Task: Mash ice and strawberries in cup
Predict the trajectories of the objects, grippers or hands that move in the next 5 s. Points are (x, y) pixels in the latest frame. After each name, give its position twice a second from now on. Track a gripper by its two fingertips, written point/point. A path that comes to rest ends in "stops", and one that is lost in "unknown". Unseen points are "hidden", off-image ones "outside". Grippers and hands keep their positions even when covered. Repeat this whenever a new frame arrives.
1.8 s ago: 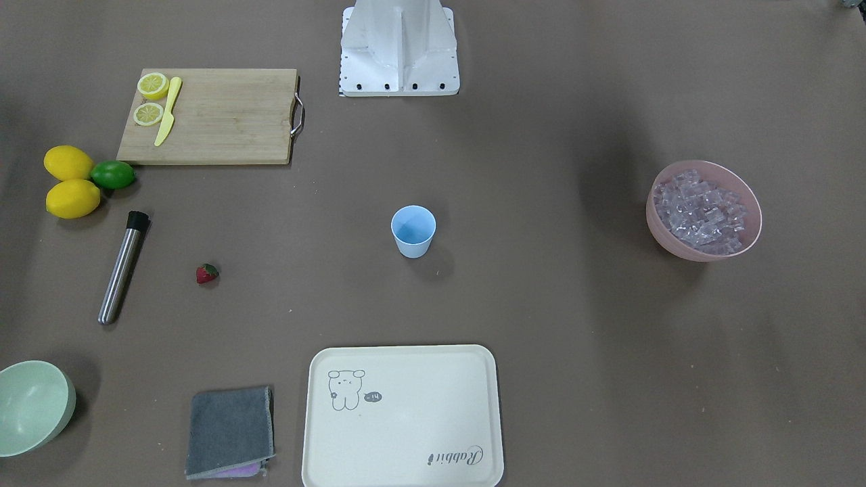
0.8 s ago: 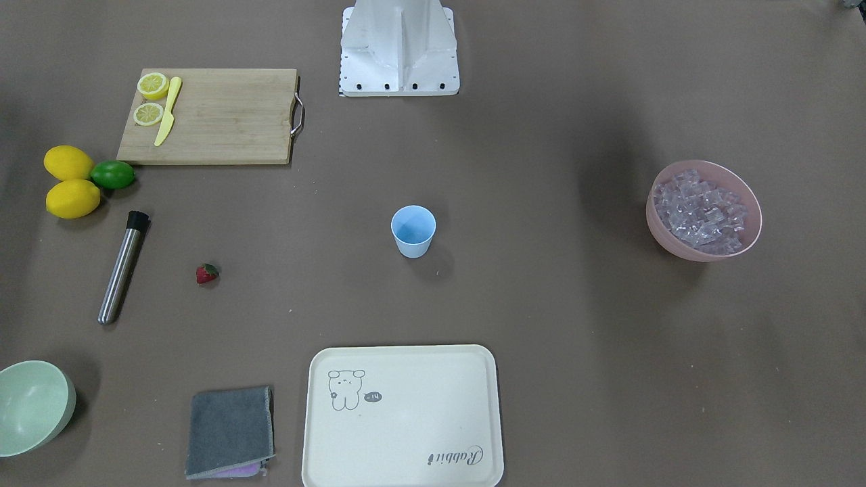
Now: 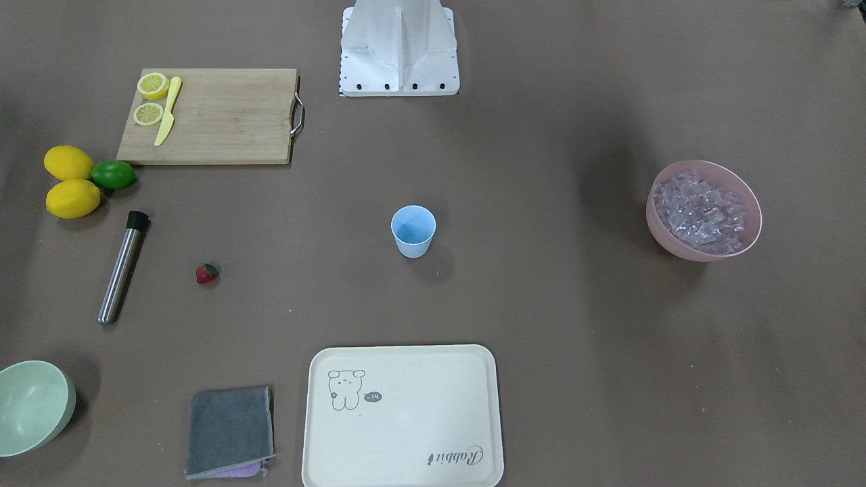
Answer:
robot's left gripper: outside outside outside outside outside outside outside outside/(845, 237) (821, 244)/(766, 227) (759, 231)/(714, 214) (727, 227)/(694, 213)

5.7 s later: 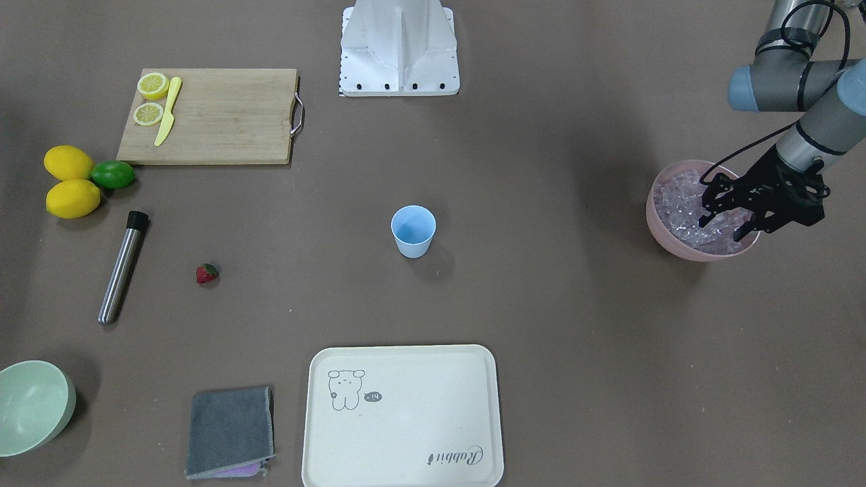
clear ice cube: (706, 227) (706, 227) (706, 227) (706, 227) (706, 227) (706, 227) (665, 226) (625, 225) (560, 219) (440, 202) (417, 202)
robot's left gripper: (733, 238)/(701, 225) (732, 238)/(700, 225) (727, 236)/(695, 222) (723, 234)/(692, 221) (716, 232)/(692, 221) (709, 228)/(699, 223) (712, 220)/(702, 215) (705, 218)/(695, 213) (555, 221)/(545, 216) (445, 200)/(435, 196) (422, 201)/(411, 197)

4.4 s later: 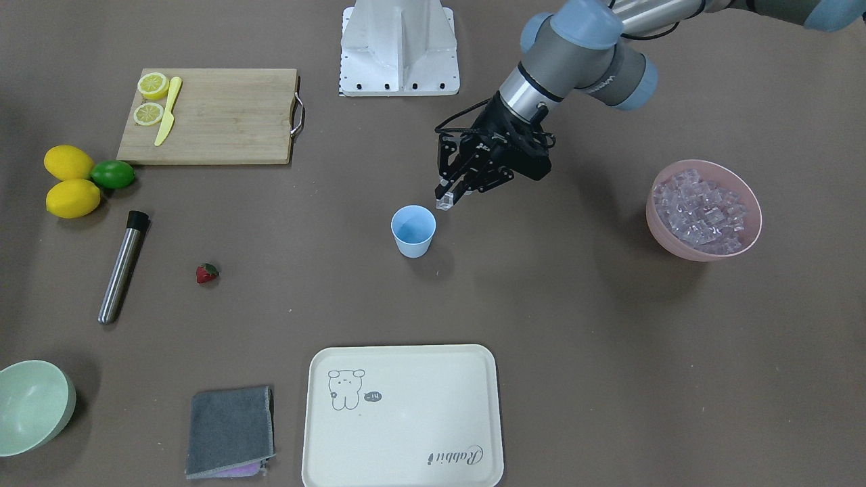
clear ice cube: (444, 202) (419, 202) (415, 222) (413, 239) stops
robot's left gripper: (450, 202)/(440, 197) (424, 201)/(413, 197) (421, 208)/(409, 203) (438, 212)/(396, 198) (515, 196)/(463, 186) (620, 176)/(568, 170) (703, 180)/(653, 171) (730, 214)/(682, 202) (722, 233)/(678, 220) (719, 246)/(675, 232) (717, 249)/(673, 235)

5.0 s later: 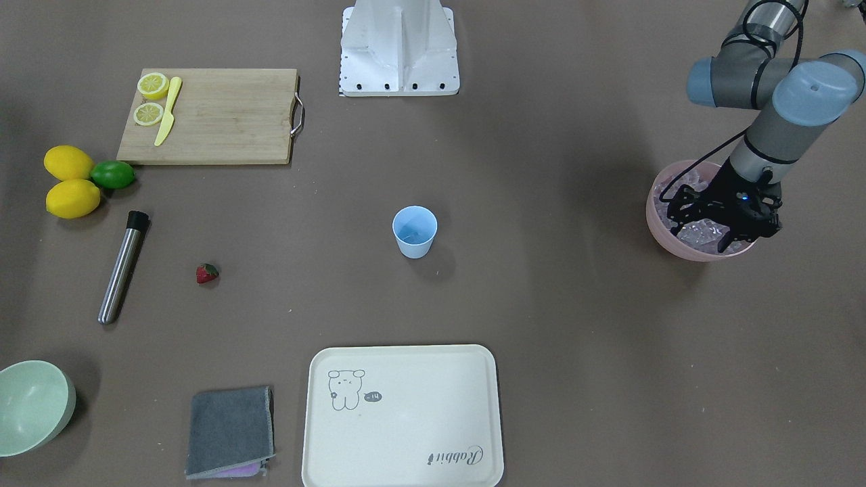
robot's left gripper: (717, 249)/(673, 235) (712, 249)/(675, 237) (699, 246)/(679, 239) (693, 243)/(685, 240) (706, 244)/(676, 235) (717, 245)/(673, 231) (716, 245)/(672, 231) (714, 244)/(670, 231) (709, 244)/(668, 231) (695, 243)/(676, 236) (698, 242)/(679, 236)

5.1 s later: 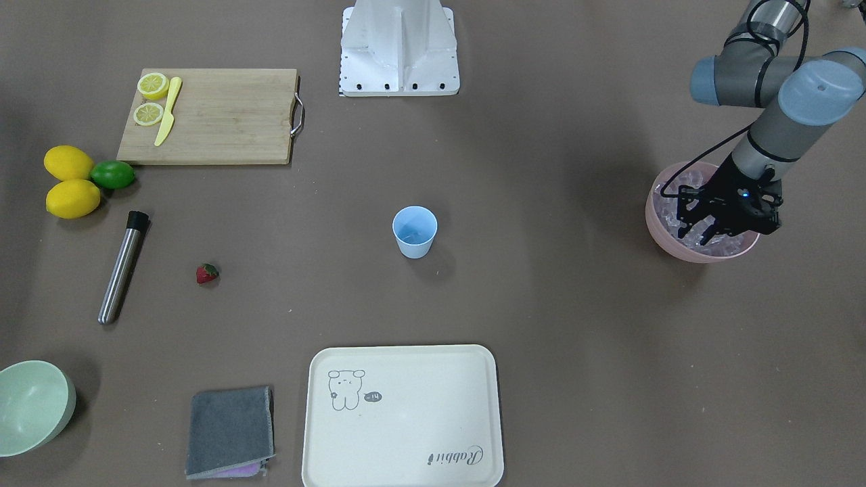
clear ice cube: (693, 237) (655, 234) (617, 232) (573, 228) (512, 219) (451, 210) (418, 214) (418, 233) stops
robot's left gripper: (700, 241)/(681, 235) (727, 231)/(708, 225) (711, 239)/(690, 231) (556, 230)/(537, 222) (440, 198)/(422, 191) (428, 201)/(410, 194) (425, 216)/(407, 210) (426, 220)/(401, 211) (455, 228)/(406, 213) (580, 221)/(528, 208) (723, 199)/(666, 188)

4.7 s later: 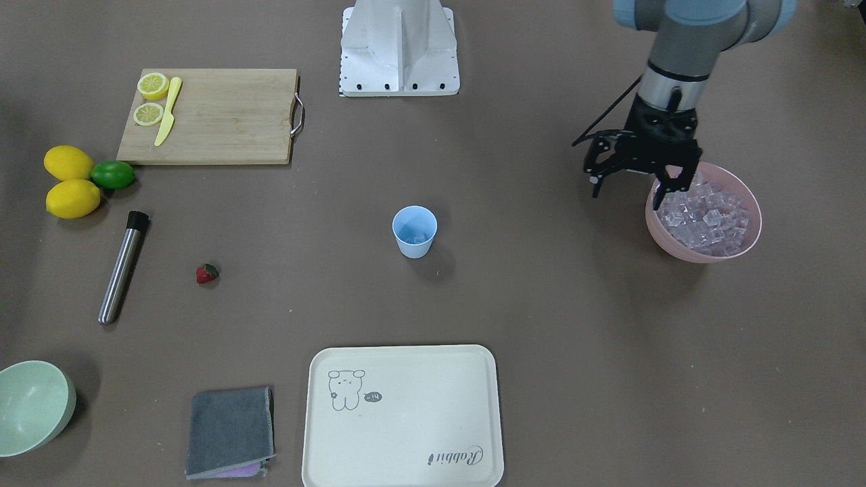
robot's left gripper: (645, 210)/(591, 198) (755, 202)/(697, 192) (772, 217)/(720, 212) (761, 211)/(713, 207) (734, 210)/(691, 206) (728, 209)/(690, 206) (730, 211)/(692, 207) (729, 215)/(692, 212) (728, 217)/(692, 214) (728, 220)/(696, 218) (723, 220)/(701, 219)

